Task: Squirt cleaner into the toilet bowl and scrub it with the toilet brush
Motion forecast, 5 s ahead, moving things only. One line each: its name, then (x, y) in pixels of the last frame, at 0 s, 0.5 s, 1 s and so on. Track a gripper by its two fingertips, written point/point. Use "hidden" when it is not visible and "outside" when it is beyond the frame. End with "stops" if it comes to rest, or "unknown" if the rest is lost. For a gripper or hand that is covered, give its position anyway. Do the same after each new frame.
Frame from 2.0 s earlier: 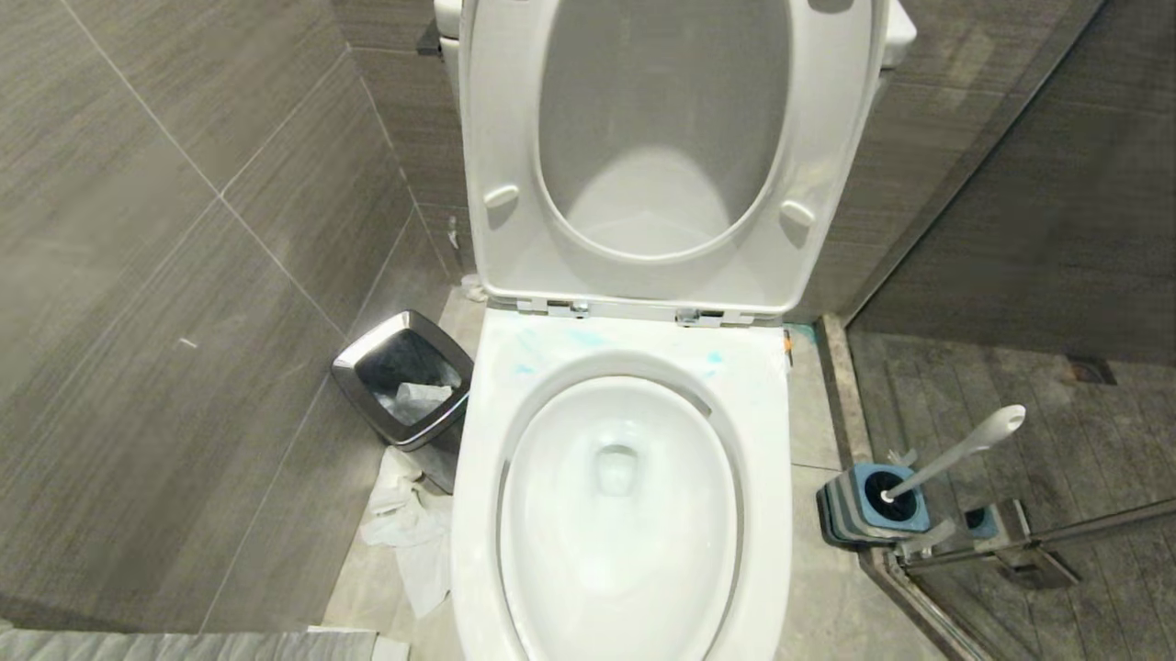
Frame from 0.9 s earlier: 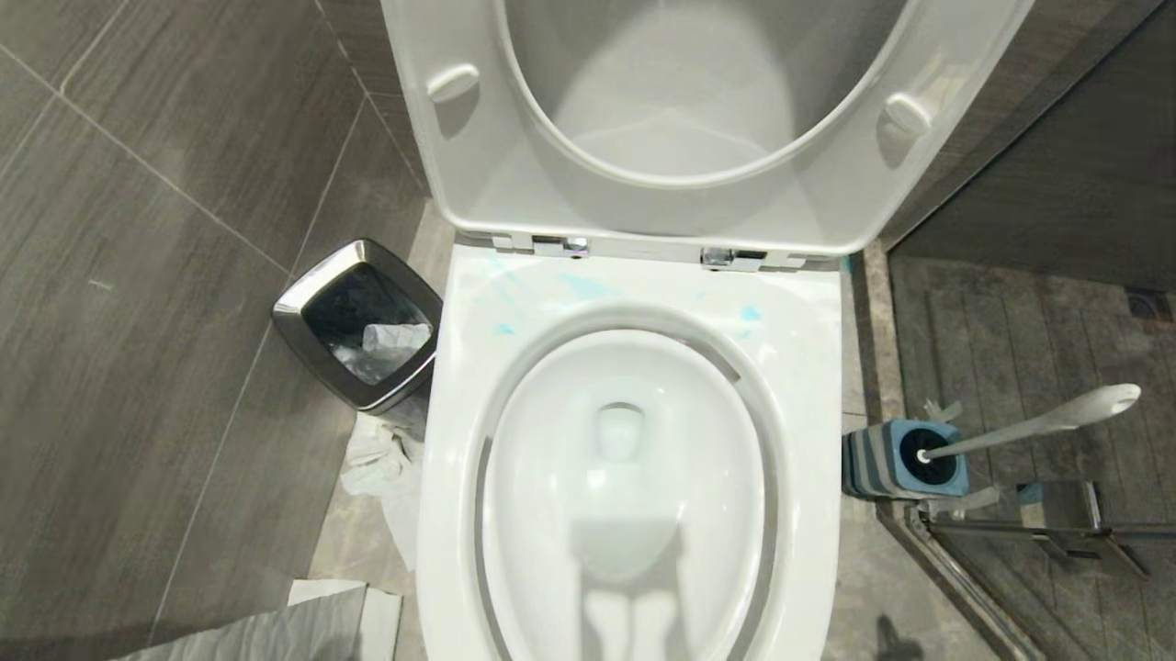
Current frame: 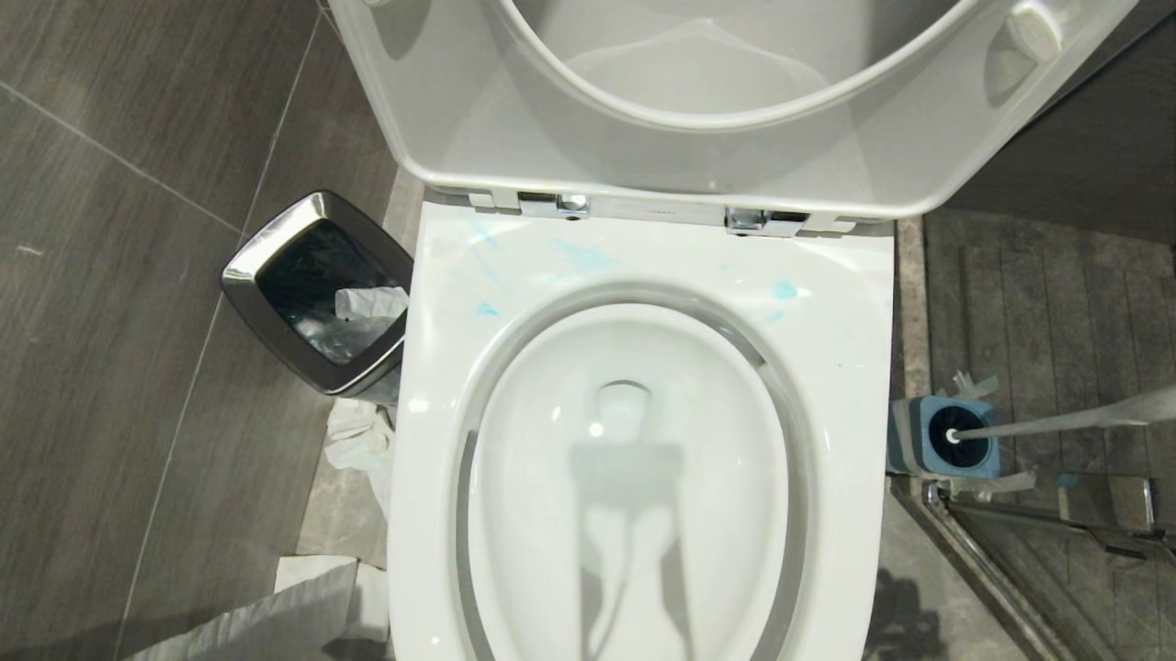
robot's right gripper: outside outside outside outside (1029, 425)/(1031, 424) (963, 390)/(964, 390) (930, 441)/(952, 439) (878, 426)/(934, 422) (834, 368)/(895, 361) (801, 333)/(862, 322) (787, 303)/(849, 284)

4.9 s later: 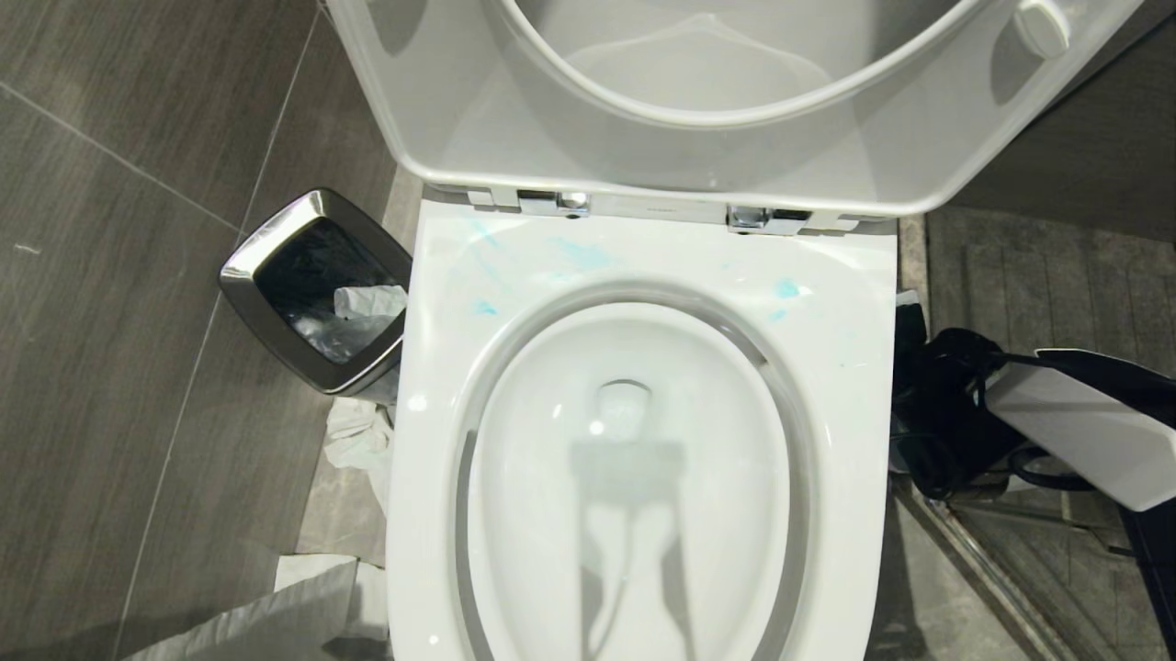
white cleaner bottle with orange cap: hidden hidden hidden hidden hidden hidden hidden (994, 147) (1055, 114) (1145, 190) (1170, 267)
robot's right gripper: (788, 317)/(849, 299) (783, 287)/(846, 267) (775, 284)/(838, 264) (774, 274)/(838, 254) (791, 269)/(824, 259) (810, 251)/(843, 243) (850, 207)/(888, 199) (938, 144)/(986, 135) (1082, 57)/(1148, 46) outside outside

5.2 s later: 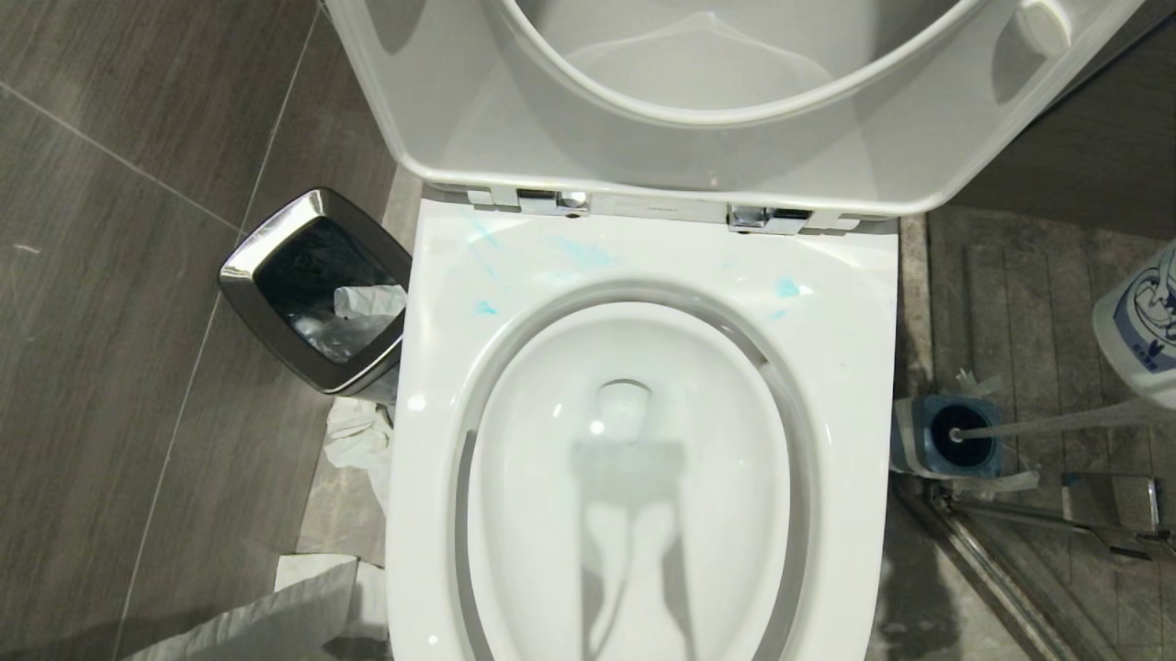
white cleaner bottle with orange cap: (1174, 296) (1174, 281) (1174, 271) (1174, 273) (1174, 283) (1146, 268) (1027, 248) (889, 228) (816, 224) (782, 223) (787, 213)
robot's right gripper: outside outside outside outside outside outside (996, 207)/(1068, 194) (827, 228)/(892, 202) (770, 222)/(817, 169) (720, 251)/(735, 187) (741, 251)/(736, 185)

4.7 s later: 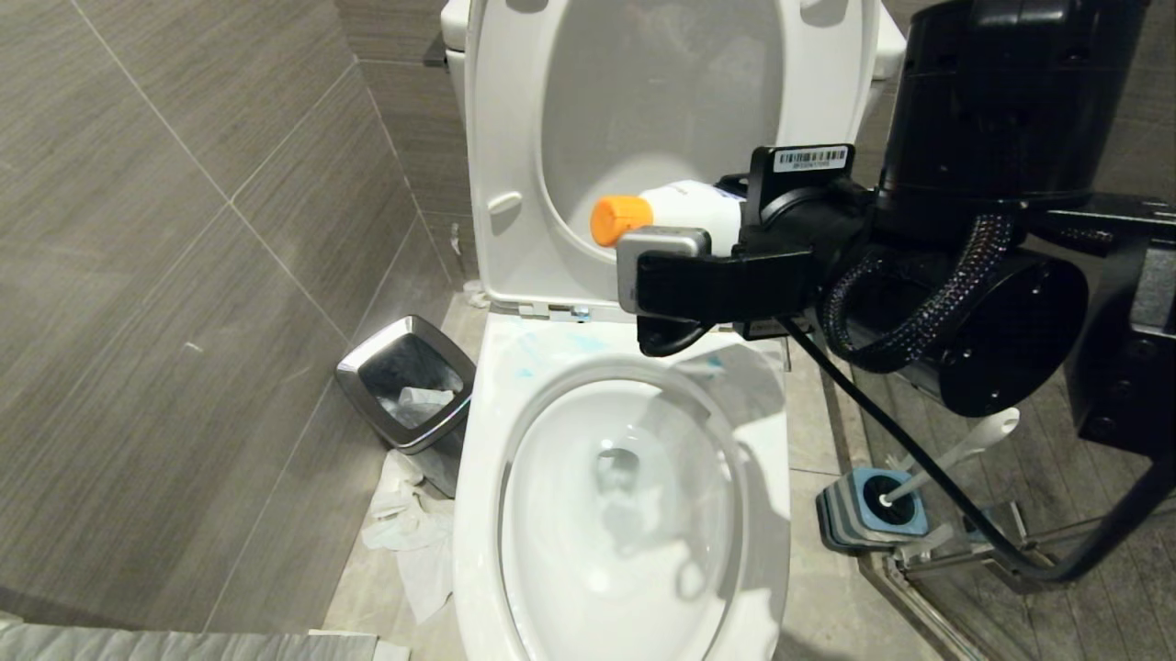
white cleaner bottle with orange cap: (779, 224) (791, 207) (814, 167) (835, 122) (828, 92) (820, 98) (812, 109) (864, 135) (937, 165) (977, 155) (1087, 153)
robot's right gripper: (722, 251)/(729, 187) (754, 248)/(740, 182) (775, 235)/(742, 175) (812, 198)/(761, 149) (814, 153)/(755, 111) (809, 150)/(751, 106) (785, 171)/(734, 120) (781, 192)/(754, 123) (873, 190)/(879, 114) (903, 176)/(938, 100) (1065, 123)/(1123, 84)

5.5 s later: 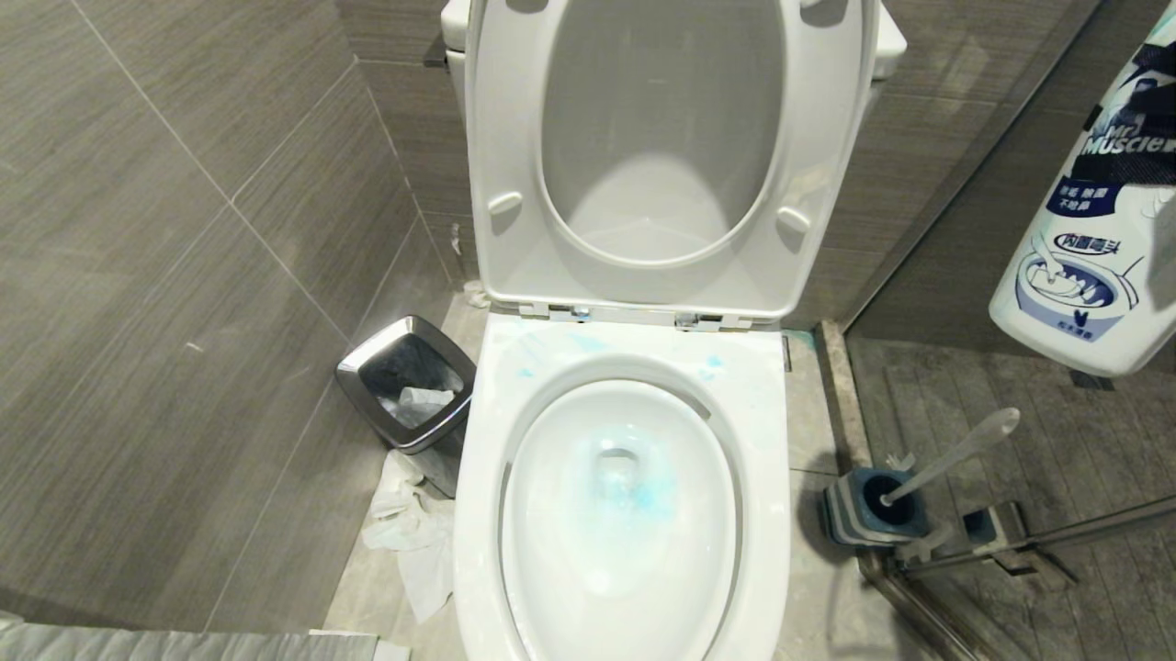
white cleaner bottle with orange cap: (1134, 169) (1084, 195) (1044, 199) (960, 215) (888, 267) (847, 304) (831, 323) (819, 325) (818, 317) hidden hidden
robot's right gripper: (1145, 104)/outside (1079, 137)/(1130, 133) (1040, 151)/(1093, 145) (943, 182)/(991, 176) (865, 250)/(903, 249) (835, 277)/(869, 276) (823, 296)/(855, 295) (815, 302)/(845, 301) (813, 293)/(843, 292) (811, 274)/(842, 272) (810, 267)/(841, 265)

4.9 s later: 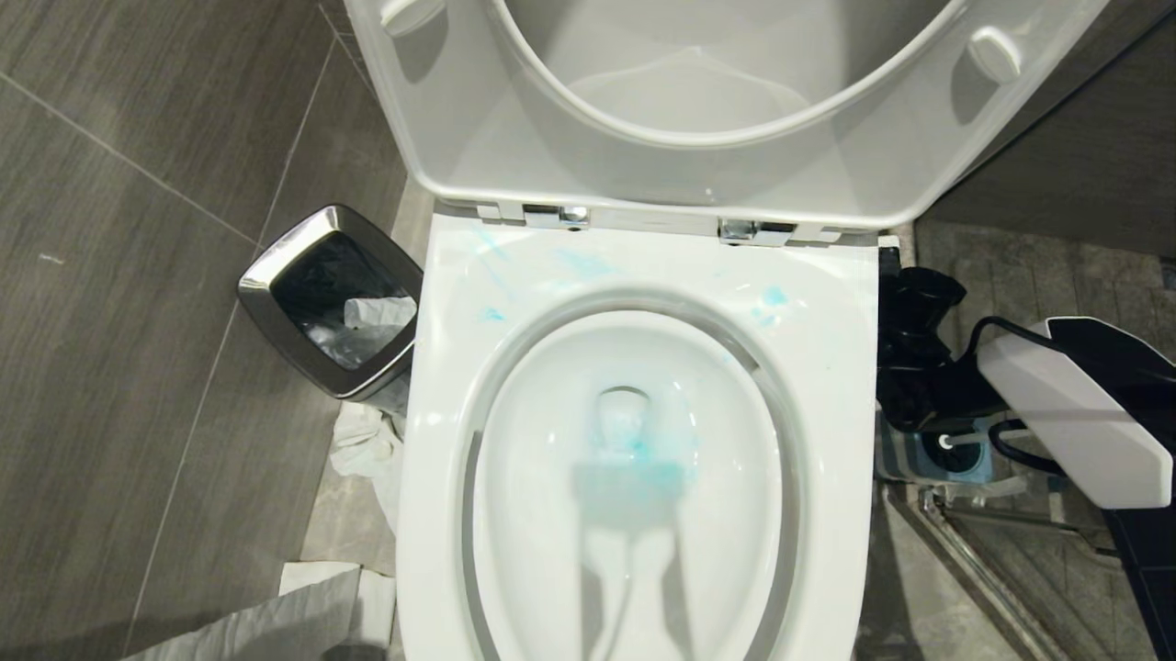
robot's right gripper: (811, 267)/(842, 265) (810, 267)/(841, 266) (808, 269)/(839, 267) (796, 271)/(838, 267) (789, 270)/(847, 264) (794, 311)/(861, 302) (860, 333)/(902, 327) (981, 376)/(983, 376) (1077, 480)/(1079, 480) (1115, 562)/(1118, 562) (1091, 535)/(1147, 542)

